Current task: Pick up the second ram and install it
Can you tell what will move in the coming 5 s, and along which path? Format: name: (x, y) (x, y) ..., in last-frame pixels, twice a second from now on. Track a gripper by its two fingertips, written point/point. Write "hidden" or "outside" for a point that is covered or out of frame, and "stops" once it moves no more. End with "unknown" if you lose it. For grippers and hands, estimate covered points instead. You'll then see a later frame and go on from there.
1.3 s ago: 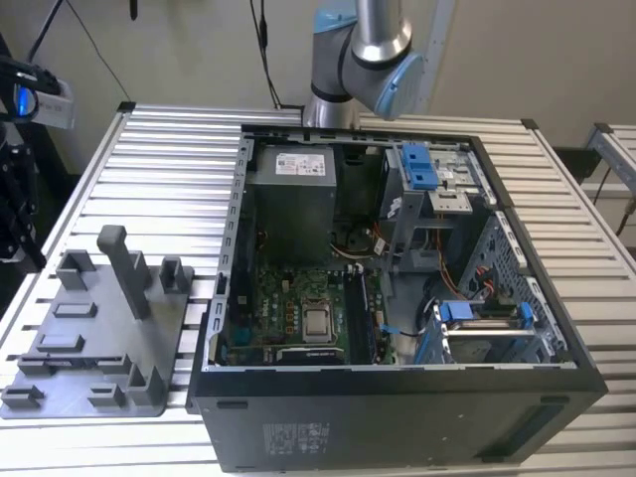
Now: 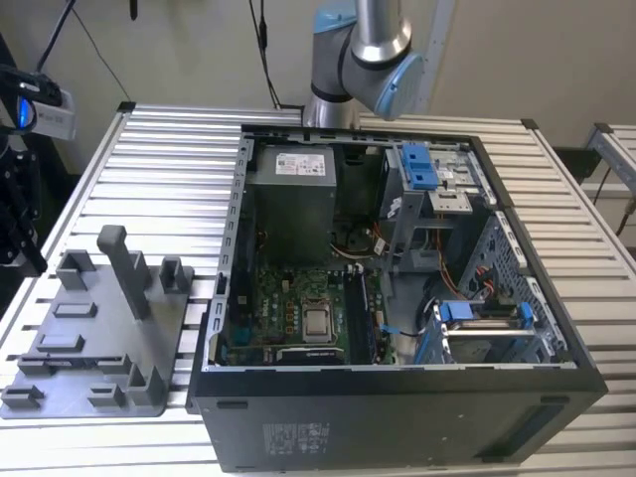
black two-finger gripper: (27, 279)/(44, 268) (29, 282)/(45, 268) (31, 286)/(47, 268) (33, 289)/(49, 268) (35, 292)/(51, 267) (38, 297)/(53, 273) (40, 302)/(56, 278) (43, 307)/(58, 283) (46, 312)/(61, 288) stops

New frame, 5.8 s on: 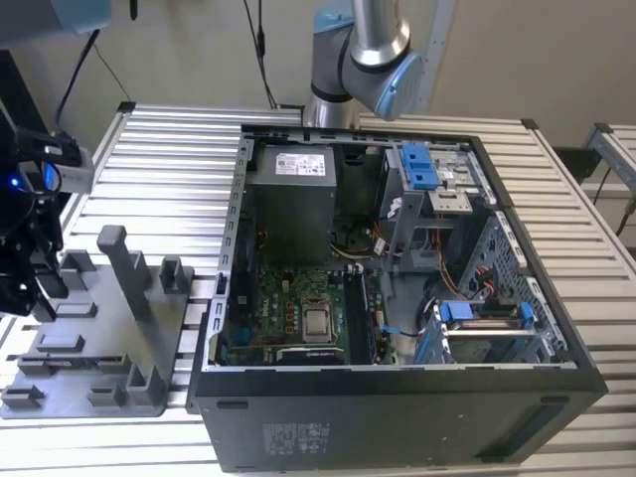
black two-finger gripper: (50, 319)/(64, 295) (51, 321)/(65, 297) (51, 323)/(65, 299) (51, 325)/(65, 301) (50, 330)/(64, 306) (50, 337)/(64, 312) (52, 345)/(66, 319) (54, 352)/(67, 326) (55, 358)/(68, 332) (58, 363)/(71, 338) (59, 366)/(72, 342)

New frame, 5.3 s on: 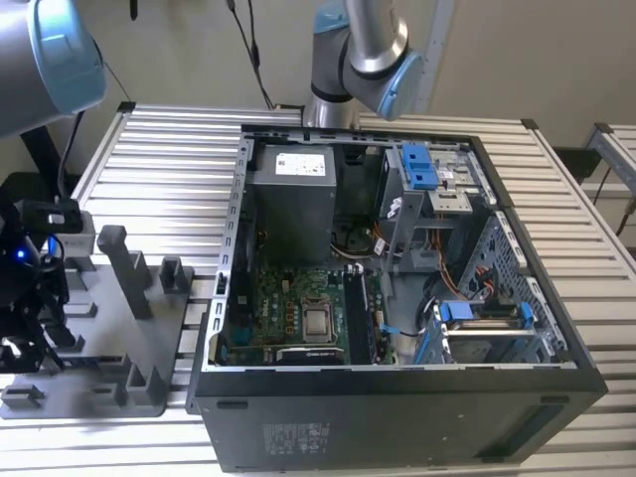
RAM stick: (73, 363) (73, 363) (73, 363) (73, 363) (73, 363) (73, 362) (73, 361) (72, 360) (70, 354) (66, 346) (62, 341)
black two-finger gripper: (60, 369)/(73, 344) (62, 373)/(75, 349) (64, 374)/(76, 351) (67, 371)/(76, 354) (71, 365)/(75, 359) (71, 364)/(75, 358) (71, 362)/(75, 357) (71, 361)/(74, 356) (68, 355)/(72, 350) (63, 347)/(67, 342) (58, 341)/(62, 336)

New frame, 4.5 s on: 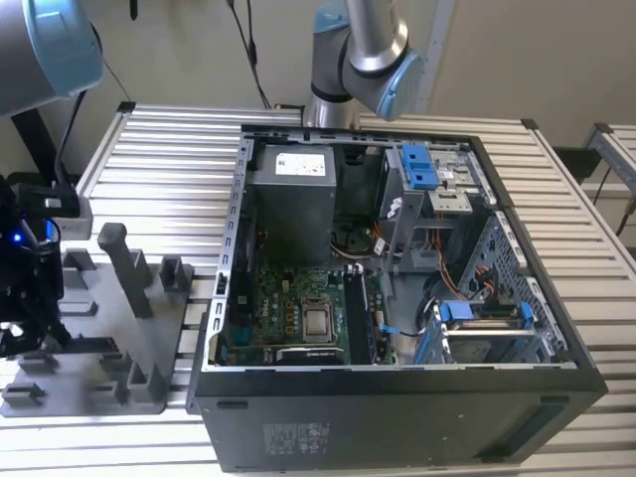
RAM stick: (66, 346) (62, 341) (58, 336) (55, 333) (52, 329) (48, 324) (43, 315) (36, 307) (29, 298) (22, 286) (12, 273)
black two-finger gripper: (63, 347)/(67, 342) (58, 341)/(62, 336) (54, 336)/(58, 331) (51, 333)/(55, 328) (47, 329)/(52, 324) (42, 324)/(47, 319) (36, 316)/(41, 311) (29, 308)/(34, 303) (21, 298)/(26, 293) (12, 287)/(18, 282) (4, 274)/(7, 269)

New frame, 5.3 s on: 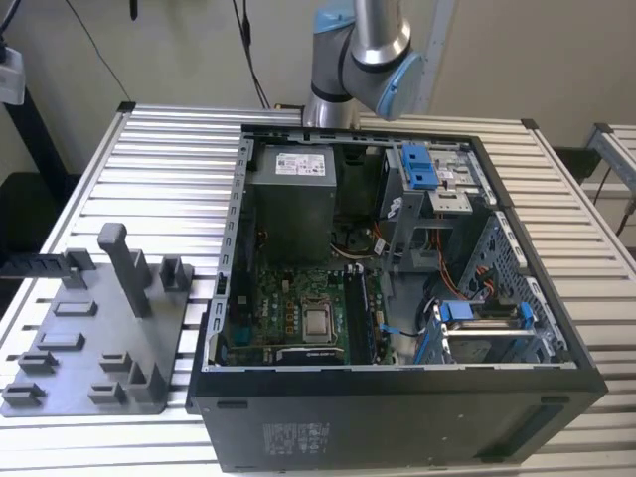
RAM stick: (6, 265) (3, 255) (1, 245) (0, 236) (0, 221) (0, 205) (0, 199) (0, 196) (0, 192) (0, 190) (6, 191)
black two-finger gripper: (0, 265)/(1, 260) outside outside outside outside outside outside outside outside outside (0, 190)/(2, 184)

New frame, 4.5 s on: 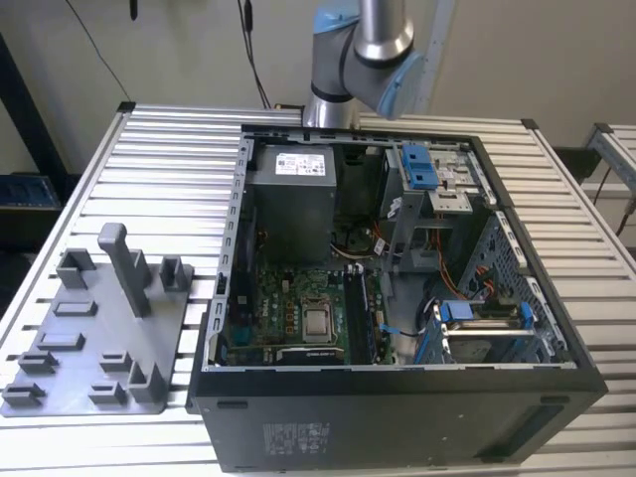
RAM stick: (0, 190) (6, 191) (20, 191) (38, 192) (62, 191) (84, 191) (106, 191) (129, 191) (153, 191) (178, 191) (192, 191)
black two-finger gripper: outside (0, 190)/(2, 184) (8, 190)/(12, 184) (21, 191)/(28, 185) (48, 191)/(54, 185) (72, 191)/(77, 185) (96, 191)/(101, 185) (120, 191)/(125, 185) (145, 191)/(149, 185) (170, 191)/(174, 185) (185, 191)/(189, 185)

